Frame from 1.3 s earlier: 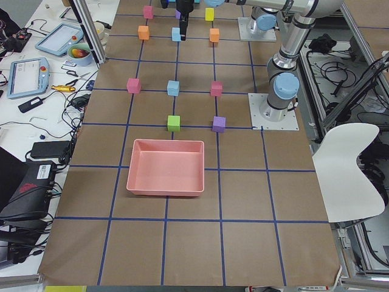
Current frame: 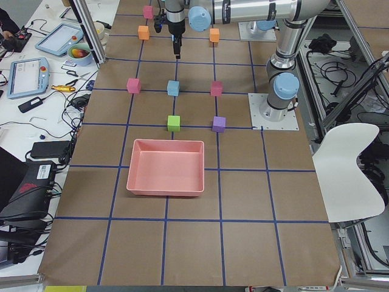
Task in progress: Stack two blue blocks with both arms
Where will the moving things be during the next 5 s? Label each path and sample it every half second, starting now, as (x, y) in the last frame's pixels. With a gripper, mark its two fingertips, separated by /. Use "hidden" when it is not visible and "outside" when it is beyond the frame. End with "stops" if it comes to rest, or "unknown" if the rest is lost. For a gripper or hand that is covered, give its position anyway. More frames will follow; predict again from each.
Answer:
light blue block: (173, 88) (173, 88) (173, 88) (173, 88) (173, 88) (173, 88) (173, 88) (173, 88) (172, 86) (172, 82) (174, 76)
light blue block: hidden hidden hidden (176, 34) (176, 34) (177, 36) hidden hidden hidden (191, 58) (191, 59)
robot's left gripper: (179, 59)/(180, 47) (175, 78)/(176, 67) (173, 86)/(175, 75) (173, 92)/(175, 81) (172, 94)/(174, 83) (172, 94)/(173, 84) (171, 94)/(173, 83) (171, 92)/(172, 86) (170, 90)/(172, 84) (170, 86)/(171, 80) (171, 81)/(172, 75)
robot's right gripper: outside (182, 13)/(183, 5) (174, 28)/(175, 20) (174, 34)/(175, 27) (175, 37)/(176, 31) (175, 37)/(176, 32) (181, 47)/(181, 42) (187, 56)/(188, 51) (190, 61)/(191, 56) (190, 61)/(190, 53) (184, 51)/(185, 43)

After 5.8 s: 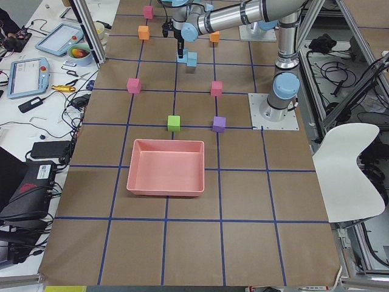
light blue block: (182, 56) (187, 53) (191, 49) stops
robot's left gripper: (181, 59)/(181, 53) (187, 50)/(187, 45) (190, 51)/(190, 46) (192, 53)/(192, 48) (192, 54)/(192, 49) (190, 54)/(190, 49) (190, 56)/(191, 51) (190, 56)/(191, 48) (188, 53)/(188, 43) (183, 52)/(185, 42) (181, 48)/(183, 37)
robot's right gripper: (183, 9)/(185, 1) outside outside outside outside stops

